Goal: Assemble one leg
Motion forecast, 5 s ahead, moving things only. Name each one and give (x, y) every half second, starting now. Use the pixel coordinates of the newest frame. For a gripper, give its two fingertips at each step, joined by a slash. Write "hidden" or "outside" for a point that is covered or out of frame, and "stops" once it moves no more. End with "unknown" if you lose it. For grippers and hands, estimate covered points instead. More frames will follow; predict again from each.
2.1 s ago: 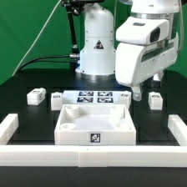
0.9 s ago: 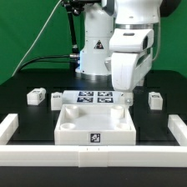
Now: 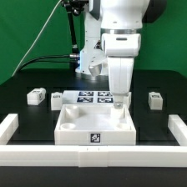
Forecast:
white square tabletop: (95, 123) (95, 123) (95, 123) (95, 124) (99, 125) (108, 126) (132, 129) (138, 134) (142, 134) stops
gripper: (119, 107)/(118, 97) (102, 110)/(100, 100) (103, 120)/(102, 108) (102, 117)/(101, 110) (102, 114)/(102, 113) (110, 114)/(110, 113) (136, 117)/(136, 116) (137, 122)/(137, 120) (140, 122)/(140, 120) (141, 127)/(138, 116) (141, 127)/(137, 115)

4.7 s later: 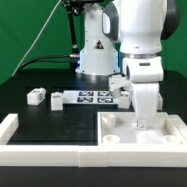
gripper: (141, 127)/(137, 116) (142, 119)/(139, 108) (138, 100)/(139, 92) (134, 101)/(143, 93) (137, 100)/(159, 96) (143, 98)/(168, 96) (143, 96)/(167, 95) (143, 95)/(166, 94) (143, 99)/(166, 98) (147, 100)/(162, 99) (150, 100)/(159, 99)

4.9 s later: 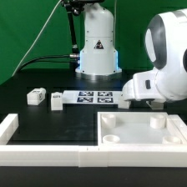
white table leg with tags: (157, 101) (158, 95) (160, 90) (160, 87) (161, 85) (161, 84) (162, 87) (165, 93) (169, 93) (178, 98) (175, 102)
gripper: (150, 100)/(159, 99) (150, 94)/(160, 93) (153, 86)/(164, 86) (155, 89)/(166, 88) (155, 85)/(166, 83) (154, 82)/(166, 81) (155, 91)/(168, 89) (155, 96)/(168, 94) (160, 93)/(173, 91) (170, 99)/(184, 96) (165, 103)/(179, 101)

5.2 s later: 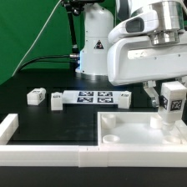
white table leg with tags: (172, 105) (175, 112) (176, 116) (176, 119) (176, 120) (175, 122) (175, 122) (175, 122) (175, 122) (175, 122) (174, 122)
gripper: (162, 106)/(176, 104) (165, 111)/(179, 108) (166, 117)/(180, 114) (166, 122)/(180, 120) (163, 123)/(183, 119) (157, 123)/outside (155, 113)/outside (159, 112)/outside (158, 117)/outside (169, 115)/(184, 111) (166, 115)/(183, 112)

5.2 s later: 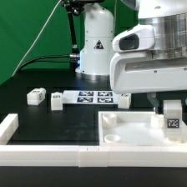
gripper: (164, 114)/(181, 113) (162, 112)/(177, 115) (166, 110)/(174, 116) (166, 109)/(181, 118) (156, 111)/outside (152, 118)/outside (159, 117)/(182, 113) (163, 114)/(180, 115) (166, 113)/(179, 117) (173, 112)/(179, 118) (168, 110)/(184, 121)

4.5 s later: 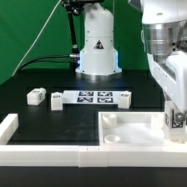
gripper: (173, 112)/(179, 118) (168, 110)/(184, 121) (159, 112)/outside (158, 116)/outside (160, 117)/outside (166, 116)/(183, 115) (168, 114)/(182, 118) (174, 113)/(182, 119) (175, 111)/(184, 121) (165, 111)/outside (158, 116)/outside

